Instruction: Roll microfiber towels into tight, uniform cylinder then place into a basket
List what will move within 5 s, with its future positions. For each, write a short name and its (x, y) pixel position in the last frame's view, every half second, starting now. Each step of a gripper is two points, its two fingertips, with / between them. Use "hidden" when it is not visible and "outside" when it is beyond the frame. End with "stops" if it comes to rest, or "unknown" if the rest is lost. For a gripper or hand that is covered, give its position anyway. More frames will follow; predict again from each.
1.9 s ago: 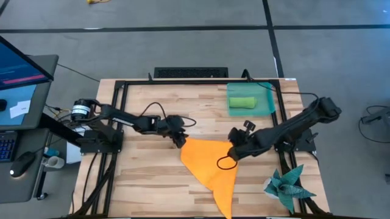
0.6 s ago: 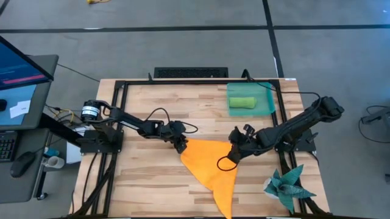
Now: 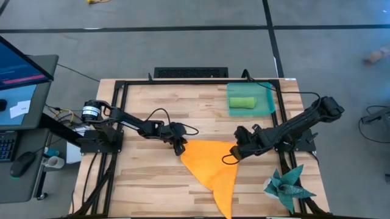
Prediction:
orange microfiber towel: (215, 167) (211, 167) (211, 167) (211, 166) (211, 165) (211, 165) (211, 165) (207, 166) (200, 161) (192, 143) (186, 116)
robot's left gripper: (187, 144)/(187, 144) (183, 142)/(183, 142) (183, 141)/(183, 141) (183, 141)/(183, 141) (183, 141)/(183, 141) (183, 141)/(183, 141) (183, 139)/(183, 139) (182, 142)/(182, 142) (171, 140)/(171, 140) (164, 122)/(164, 122) (156, 89)/(156, 89)
robot's right gripper: (238, 140)/(240, 138) (232, 140)/(234, 138) (228, 141)/(231, 137) (229, 142)/(233, 137) (229, 145)/(232, 140) (227, 146)/(229, 142) (227, 143)/(227, 142) (222, 148)/(223, 148) (215, 150)/(215, 150) (218, 122)/(218, 122) (217, 97)/(217, 97)

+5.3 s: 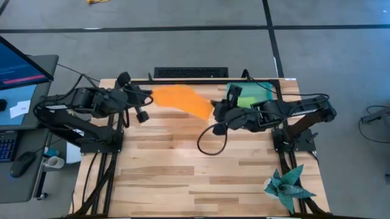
orange microfiber towel: (182, 100) (183, 137) (183, 149) (183, 155) stops
robot's left gripper: (153, 91)/(153, 91) (149, 133)/(149, 133) (153, 146)/(153, 146) (158, 140)/(158, 140) (160, 139)/(160, 139) (159, 135)/(159, 135) (159, 134)/(159, 134) (158, 131)/(160, 134) (162, 134)/(163, 138) (170, 137)/(172, 140) (181, 142)/(183, 145)
robot's right gripper: (211, 102)/(211, 102) (213, 147)/(213, 147) (215, 164)/(215, 164) (215, 153)/(215, 153) (213, 149)/(213, 149) (212, 144)/(212, 144) (212, 142)/(212, 142) (211, 143)/(212, 141) (212, 144)/(214, 139) (215, 132)/(217, 127) (213, 138)/(215, 134)

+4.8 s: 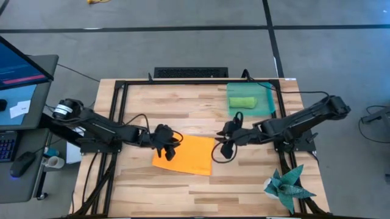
orange microfiber towel: (185, 153) (185, 153) (188, 151) (186, 136) (185, 134) (185, 134) (185, 134) (185, 134) (185, 134) (185, 136) (183, 139)
robot's left gripper: (179, 141)/(181, 144) (183, 149)/(184, 153) (185, 147)/(187, 150) (183, 133)/(185, 136) (183, 135)/(184, 139) (172, 147)/(172, 152) (176, 150)/(176, 154) (197, 152)/(196, 156) (203, 151)/(203, 155) (203, 150)/(202, 154) (197, 157)/(196, 161)

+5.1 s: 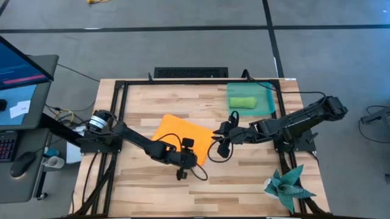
orange microfiber towel: (183, 139) (183, 139) (183, 139) (184, 140) (182, 142) (179, 143) (177, 143) (177, 143) (176, 142) (177, 148) (179, 155)
robot's left gripper: (197, 157)/(196, 161) (196, 159)/(195, 164) (201, 157)/(199, 166) (200, 158)/(199, 164) (194, 167)/(193, 167) (188, 172)/(188, 172) (186, 167)/(186, 167) (186, 163)/(186, 163) (185, 162)/(185, 162) (183, 162)/(183, 162) (177, 167)/(177, 167)
robot's right gripper: (211, 138)/(213, 133) (211, 138)/(213, 133) (211, 138)/(213, 133) (212, 138)/(214, 133) (217, 152)/(217, 147) (208, 159)/(208, 154) (203, 164)/(202, 159) (205, 161)/(204, 156) (205, 159)/(205, 157) (204, 159)/(204, 158) (199, 161)/(199, 161)

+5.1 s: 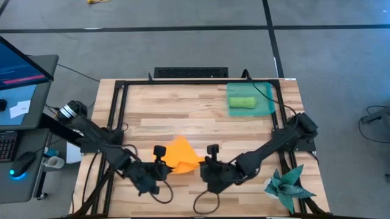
orange microfiber towel: (179, 157) (181, 164) (183, 172) (184, 170) (184, 153) (183, 144) stops
robot's left gripper: (175, 168)/(175, 169) (170, 170)/(170, 170) (167, 183)/(167, 184) (167, 144)/(167, 144) (169, 132)/(169, 132) (169, 131)/(169, 131) (168, 143)/(168, 143) (167, 147)/(167, 147) (168, 125)/(168, 125) (166, 123)/(166, 123) (165, 138)/(165, 138)
robot's right gripper: (199, 163)/(199, 163) (195, 170)/(195, 169) (200, 182)/(200, 181) (200, 139)/(201, 139) (201, 129)/(201, 129) (201, 135)/(201, 135) (199, 149)/(199, 149) (199, 154)/(199, 154) (199, 128)/(199, 128) (198, 128)/(198, 128) (198, 141)/(198, 141)

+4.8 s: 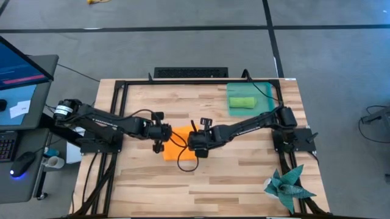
orange microfiber towel: (181, 144) (180, 146) (180, 148) (181, 148) (181, 148) (181, 149) (181, 150) (182, 150) (182, 150) (183, 149) (186, 153)
robot's left gripper: (166, 131)/(166, 131) (164, 144)/(164, 144) (164, 154)/(164, 154) (162, 156)/(162, 156) (160, 155)/(160, 158) (159, 154)/(159, 157) (163, 146)/(163, 149) (164, 152)/(163, 155) (164, 150)/(163, 153) (166, 148)/(164, 151) (170, 163)/(170, 166)
robot's right gripper: (199, 137)/(199, 137) (197, 147)/(197, 147) (197, 152)/(197, 152) (198, 150)/(198, 150) (197, 153)/(197, 153) (196, 157)/(196, 154) (203, 155)/(203, 148) (216, 147)/(218, 140) stops

